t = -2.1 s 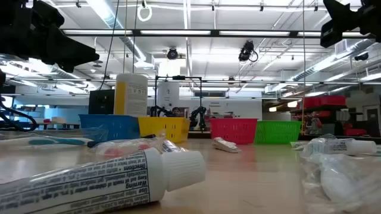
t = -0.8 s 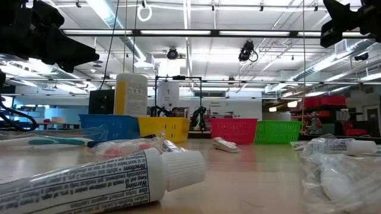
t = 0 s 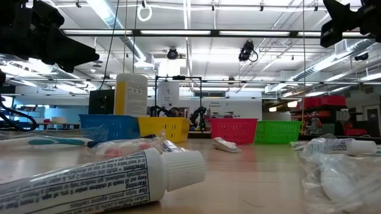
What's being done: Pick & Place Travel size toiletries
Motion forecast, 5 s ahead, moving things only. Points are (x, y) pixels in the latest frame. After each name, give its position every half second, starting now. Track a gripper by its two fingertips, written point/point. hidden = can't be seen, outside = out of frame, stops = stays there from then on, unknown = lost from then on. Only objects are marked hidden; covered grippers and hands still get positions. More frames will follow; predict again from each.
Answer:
robot's left gripper: (99, 57)/(95, 52) (99, 57)/(95, 52) (99, 57)/(95, 52) (99, 57)/(95, 52) (99, 57)/(95, 52) (99, 57)/(95, 52) (100, 52)/(96, 47) (100, 27)/(94, 16) (112, 40)/(108, 32) (86, 91)/(82, 81) (54, 137)/(53, 137)
robot's right gripper: outside/(324, 0) outside/(324, 0) outside/(324, 0) outside/(324, 1) outside outside outside outside/(298, 13) (257, 26)/(253, 36) (240, 69)/(239, 76) (239, 69)/(238, 75)

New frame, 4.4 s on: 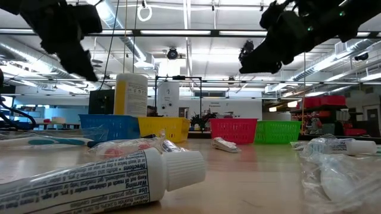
wrapped white and teal toothbrush: (48, 141) (48, 141) (48, 141) (48, 141) (77, 99) (118, 90) hidden hidden hidden hidden hidden
robot's left gripper: (95, 82)/(91, 72) (58, 128)/(57, 126) (53, 147)/(52, 148) (53, 146)/(53, 146) (113, 82)/(115, 81) (132, 94)/(133, 93) (123, 125)/(126, 126) (119, 128)/(125, 129) (124, 109)/(130, 110) (115, 90)/(118, 86) (96, 76)/(94, 69)
robot's right gripper: (241, 66)/(240, 72) (239, 70)/(239, 75) (238, 68)/(238, 74) (238, 68)/(238, 74) (237, 67)/(237, 72) (236, 64)/(236, 70) (236, 65)/(236, 71) (236, 65)/(236, 71) (237, 64)/(236, 70) (239, 65)/(237, 72) (245, 57)/(239, 68)

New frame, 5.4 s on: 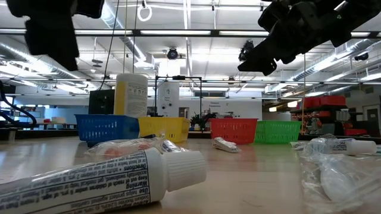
small white tube: hidden hidden hidden hidden hidden (115, 95) (143, 105) hidden hidden hidden hidden
robot's left gripper: (72, 69)/(72, 56) outside outside outside outside (110, 108)/(111, 108) (163, 92)/(164, 91) (170, 117)/(172, 117) (168, 118)/(172, 118) (170, 102)/(173, 102) (145, 69)/(147, 67)

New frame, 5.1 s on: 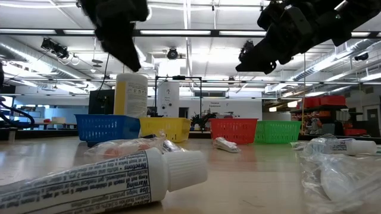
small plastic-wrapped white toiletry: (226, 145) (226, 145) (226, 145) (226, 145) (226, 145) (226, 145) (226, 145) (226, 145) (229, 146) (232, 145) (241, 134)
robot's left gripper: (137, 72)/(139, 69) (135, 86)/(137, 81) (143, 92)/(146, 89) (167, 57)/(170, 50) (169, 53)/(172, 48) (172, 58)/(175, 52) (172, 60)/(174, 53) (172, 60)/(174, 53) (172, 60)/(174, 54) (171, 61)/(174, 55) (152, 53)/(154, 48)
robot's right gripper: (240, 61)/(236, 69) (239, 59)/(236, 67) (240, 59)/(237, 69) (242, 59)/(238, 70) (242, 49)/(237, 62) (225, 43)/(223, 62) (218, 122)/(225, 128) (218, 130)/(227, 133) (218, 150)/(228, 151) (225, 153)/(228, 152) (224, 101)/(226, 102)

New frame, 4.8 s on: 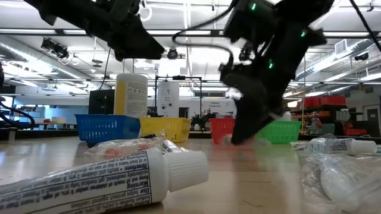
small plastic-wrapped white toiletry: (245, 141) (236, 125) (230, 115) hidden hidden hidden hidden hidden hidden hidden hidden
robot's left gripper: (161, 57)/(164, 51) (151, 52)/(154, 47) (151, 53)/(153, 48) (151, 53)/(153, 48) (150, 53)/(152, 46) (150, 53)/(152, 46) (149, 54)/(151, 48) (147, 58)/(148, 51) (139, 69)/(139, 62) stops
robot's right gripper: (233, 140)/(235, 140) (221, 87)/(224, 87) (224, 124)/(227, 124) (221, 129)/(228, 128) (226, 73)/(229, 80) (255, 47)/(244, 56) (254, 62)/(240, 72) (245, 85)/(232, 93) (246, 88)/(234, 96) outside/(370, 123) outside

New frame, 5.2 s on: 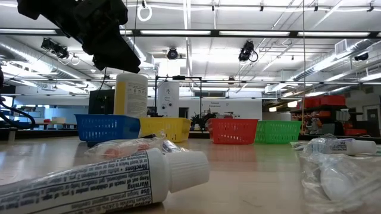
dark disposable razor: hidden hidden hidden hidden (255, 75) (259, 93) hidden hidden hidden hidden hidden
robot's right gripper: outside outside outside (315, 65)/(311, 66) (254, 77)/(255, 77) (269, 113)/(271, 112) (268, 131)/(270, 130) (269, 132)/(272, 131) (256, 114)/(261, 113) (240, 84)/(241, 87) (266, 53)/(256, 62)

